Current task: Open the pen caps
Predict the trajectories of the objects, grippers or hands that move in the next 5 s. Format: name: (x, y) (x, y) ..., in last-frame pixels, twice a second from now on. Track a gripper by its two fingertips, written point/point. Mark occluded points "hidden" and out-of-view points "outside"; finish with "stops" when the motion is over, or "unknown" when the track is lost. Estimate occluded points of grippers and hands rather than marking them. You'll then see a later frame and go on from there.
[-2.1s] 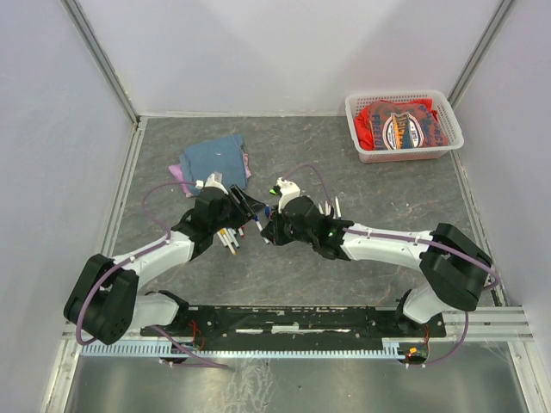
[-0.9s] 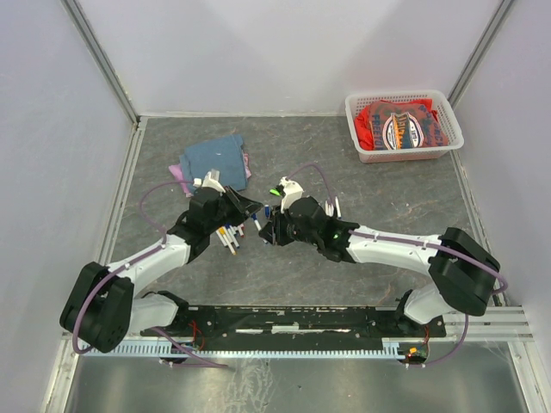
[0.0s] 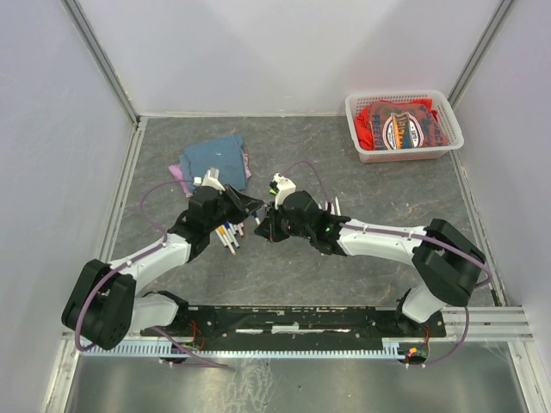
white pen with blue tip: (259, 225) (259, 224) (268, 222) (279, 220) (289, 219) hidden hidden hidden hidden (311, 218) (311, 218)
blue pen cap: (254, 213) (254, 212) (260, 208) (263, 202) (261, 196) hidden hidden hidden hidden (273, 198) (273, 198)
robot's left gripper: (262, 204)/(263, 203) (256, 204)/(257, 203) (259, 202)/(261, 200) (266, 189)/(267, 187) (267, 186)/(269, 185) (269, 196)/(271, 196) (271, 196)/(273, 195) (269, 194)/(274, 193) (269, 195)/(274, 193) (267, 189)/(273, 187) (236, 190)/(249, 184)
robot's right gripper: (258, 230)/(258, 230) (260, 227)/(260, 227) (265, 225)/(265, 225) (277, 228)/(277, 228) (297, 221)/(297, 221) (313, 219)/(313, 219) (316, 218)/(316, 218) (317, 218)/(317, 218) (316, 219)/(318, 218) (315, 211)/(318, 210) (281, 198)/(289, 196)

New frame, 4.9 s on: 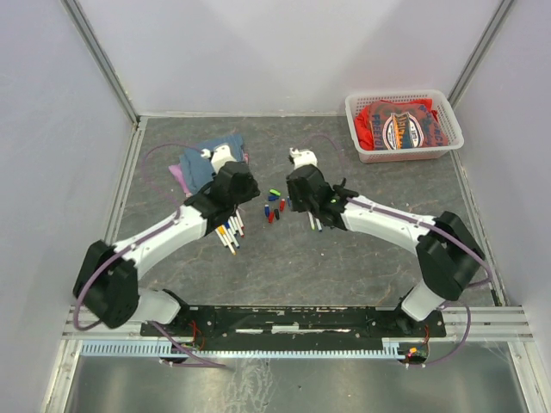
white pen with red tip: (239, 217) (239, 217) (239, 217) (239, 217) hidden hidden hidden hidden (256, 223) (254, 223) (251, 225)
red pen cap: hidden (234, 204) hidden hidden hidden hidden hidden (253, 209) (252, 210) (248, 211) (245, 212)
robot's left gripper: (242, 188)/(255, 183) (209, 200)/(223, 191) (203, 206)/(216, 196) (201, 205)/(214, 195) (200, 206)/(213, 195) (200, 208)/(213, 197) (200, 209)/(214, 198) (206, 212)/(221, 201) (228, 212)/(242, 202) (243, 212)/(255, 204) (246, 207)/(254, 202)
robot's right gripper: (291, 199)/(298, 197) (245, 209)/(252, 206) (237, 214)/(244, 211) (238, 218)/(245, 214) (239, 218)/(245, 215) (244, 216)/(246, 215) (249, 218)/(249, 218) (259, 224)/(259, 224) (259, 222)/(259, 222) (254, 225)/(254, 225) (250, 225)/(250, 225)

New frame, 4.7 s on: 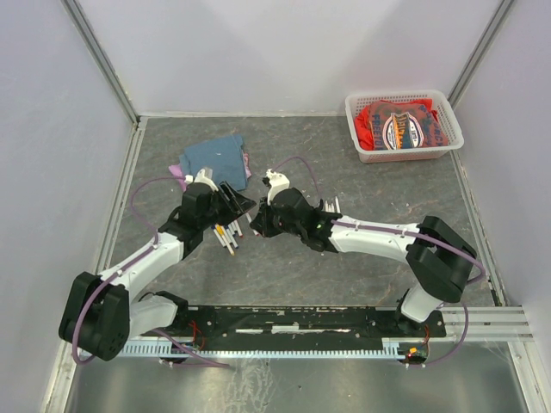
robot's left gripper: (245, 210)/(255, 203) (247, 206)/(253, 201) (249, 205)/(250, 204) (252, 203)/(253, 202) (253, 201)/(254, 200) (248, 202)/(249, 200) (249, 205)/(250, 203) (256, 203)/(257, 202) (258, 201)/(258, 200) (257, 202)/(258, 200) (255, 208)/(256, 207)

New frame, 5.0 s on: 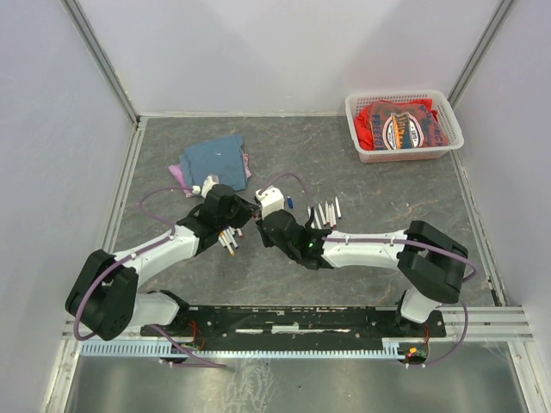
white pen with red tip: (261, 228) (271, 229) (273, 223) (271, 223) (276, 230) (285, 242) hidden hidden hidden hidden (300, 219)
red pen cap: (255, 216) (263, 217) (264, 211) (261, 209) (257, 203) (251, 193) (255, 205) hidden hidden (266, 219) (266, 219)
robot's left gripper: (255, 208)/(256, 207) (266, 208)/(267, 206) (267, 199)/(268, 198) (265, 198)/(266, 197) (260, 193)/(261, 191) (253, 185)/(254, 183) (256, 199)/(257, 198) (260, 205)/(261, 205) (261, 210)/(263, 209) stops
robot's right gripper: (261, 225)/(261, 225) (268, 228)/(268, 228) (268, 222)/(268, 222) (266, 222)/(266, 222) (266, 228)/(266, 228) (284, 244)/(284, 244) (304, 232)/(304, 232) (313, 224)/(313, 224) (315, 217)/(315, 217) (312, 217)/(316, 217) (312, 213)/(317, 212)

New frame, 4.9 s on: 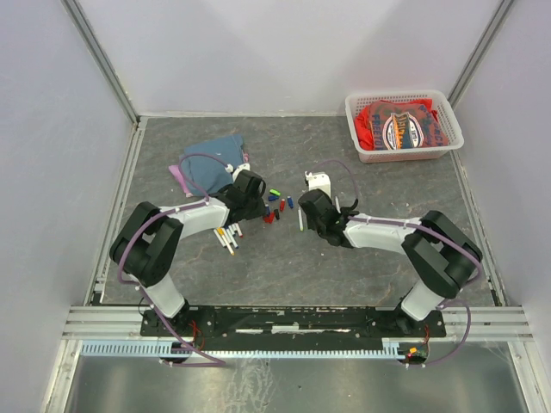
white pen with reddish end: (236, 225) (236, 225) (236, 225) (236, 225) (236, 225) (236, 225) hidden hidden hidden hidden (248, 235)
black pen cap: hidden hidden (231, 211) (231, 211) hidden hidden hidden hidden hidden hidden (240, 222)
robot's left gripper: (261, 211)/(266, 210) (257, 202)/(262, 200) (227, 206)/(237, 201) (209, 218)/(216, 212) (205, 220)/(212, 214) (205, 221)/(211, 215) (204, 220)/(210, 214) (203, 221)/(211, 213) (207, 221)/(216, 211) (229, 219)/(238, 210) (237, 217)/(245, 210)
robot's right gripper: (312, 215)/(317, 214) (295, 208)/(301, 207) (261, 219)/(269, 216) (236, 219)/(245, 215) (234, 222)/(243, 218) (237, 224)/(246, 220) (238, 226)/(245, 223) (240, 228)/(240, 228) (253, 234)/(253, 234) (253, 235)/(253, 235) (249, 235)/(249, 235)

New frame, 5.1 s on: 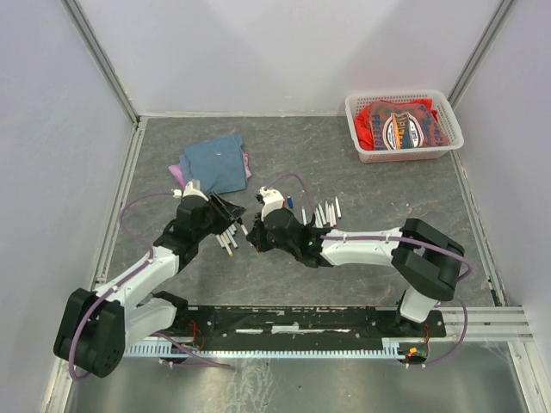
white pen with reddish end: (248, 235) (245, 234) (246, 233) (248, 233) (248, 231) (247, 231) (248, 230) (258, 232) (269, 235) hidden hidden
black pen cap: (240, 222) (238, 220) (240, 219) (241, 219) (242, 219) (240, 219) (241, 217) (242, 209) (248, 203) (257, 210) (257, 219)
robot's left gripper: (237, 216)/(244, 209) (240, 213)/(244, 209) (242, 211)/(243, 210) (244, 211)/(245, 210) (245, 210)/(246, 209) (243, 210)/(244, 209) (242, 210)/(243, 208) (244, 201)/(245, 200) (247, 196)/(248, 195) (259, 203)/(260, 203) (257, 213)/(259, 213)
robot's right gripper: (248, 236)/(248, 236) (246, 235)/(246, 235) (248, 234)/(248, 234) (247, 233)/(252, 231) (243, 232)/(248, 230) (244, 231)/(244, 231) (248, 230)/(248, 230) (252, 230)/(252, 230) (273, 234)/(273, 234) (303, 224)/(303, 224) (310, 216)/(310, 216)

